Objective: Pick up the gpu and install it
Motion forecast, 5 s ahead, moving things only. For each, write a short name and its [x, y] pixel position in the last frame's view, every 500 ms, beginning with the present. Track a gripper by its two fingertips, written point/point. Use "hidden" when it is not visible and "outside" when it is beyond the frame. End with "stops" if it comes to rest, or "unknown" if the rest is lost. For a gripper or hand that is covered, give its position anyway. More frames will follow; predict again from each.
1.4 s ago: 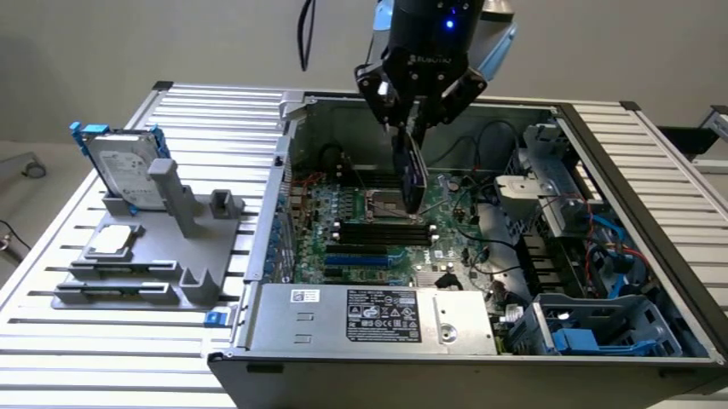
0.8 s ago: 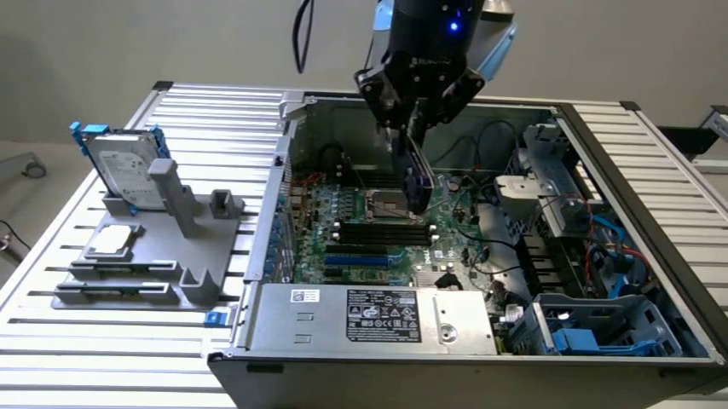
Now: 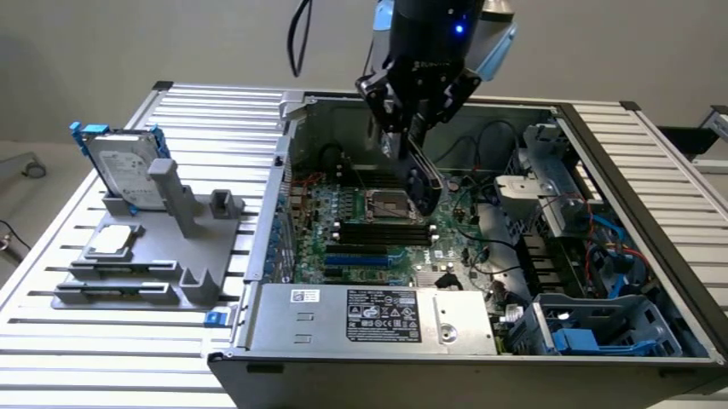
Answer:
gripper: [409, 150]/[397, 152] [409, 151]/[397, 154] [409, 152]/[398, 156] [408, 153]/[398, 158] [408, 154]/[399, 160] [408, 155]/[399, 161] [407, 155]/[399, 162] [406, 154]/[399, 162] [406, 155]/[401, 163] [406, 157]/[402, 166] [405, 160]/[402, 169]

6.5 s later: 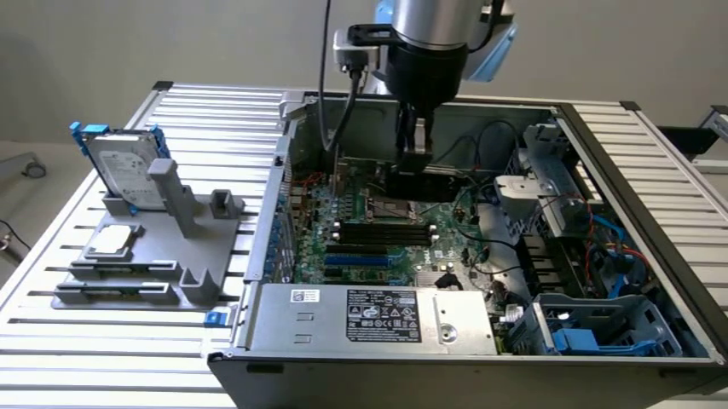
graphics card with black cooler: [400, 181] [395, 185] [391, 190] [386, 194] [379, 203] [373, 213] [367, 223] [366, 226] stops
gripper: [400, 171]/[401, 181] [398, 175]/[399, 184] [391, 181]/[392, 190] [385, 187]/[387, 197] [380, 196]/[381, 206] [374, 206]/[375, 216] [368, 213]/[369, 224] [368, 217]/[368, 227] stops

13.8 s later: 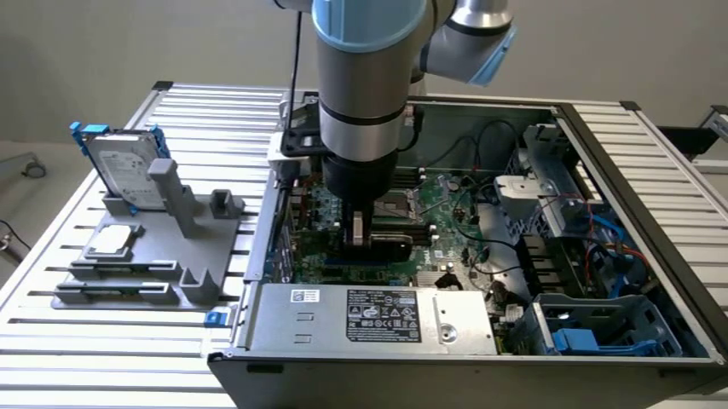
gripper: [355, 238]/[355, 249] [354, 238]/[355, 249] [354, 238]/[355, 249] [354, 238]/[354, 249] [353, 235]/[354, 251] [353, 230]/[353, 250] [353, 222]/[353, 241] [353, 212]/[353, 231] [353, 212]/[353, 222] stops

